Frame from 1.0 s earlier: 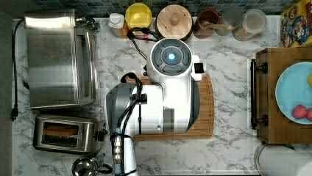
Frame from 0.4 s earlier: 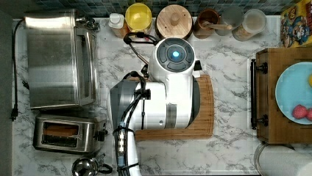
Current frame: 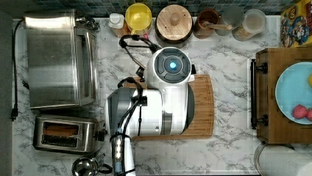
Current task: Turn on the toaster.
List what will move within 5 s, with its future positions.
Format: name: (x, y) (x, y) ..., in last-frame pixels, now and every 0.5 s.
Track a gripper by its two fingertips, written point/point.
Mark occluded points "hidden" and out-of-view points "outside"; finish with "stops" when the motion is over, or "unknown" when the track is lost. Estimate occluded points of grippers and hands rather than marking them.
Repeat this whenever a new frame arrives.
gripper: (154, 86)/(150, 84) (134, 105)/(130, 104) (119, 117)/(114, 116) (111, 127)/(106, 126) (109, 131)/(104, 131) (108, 138)/(103, 138) (102, 140)/(97, 139) (103, 139)/(99, 139) (105, 137)/(101, 137) (107, 135)/(103, 134) (108, 134)/(104, 133)

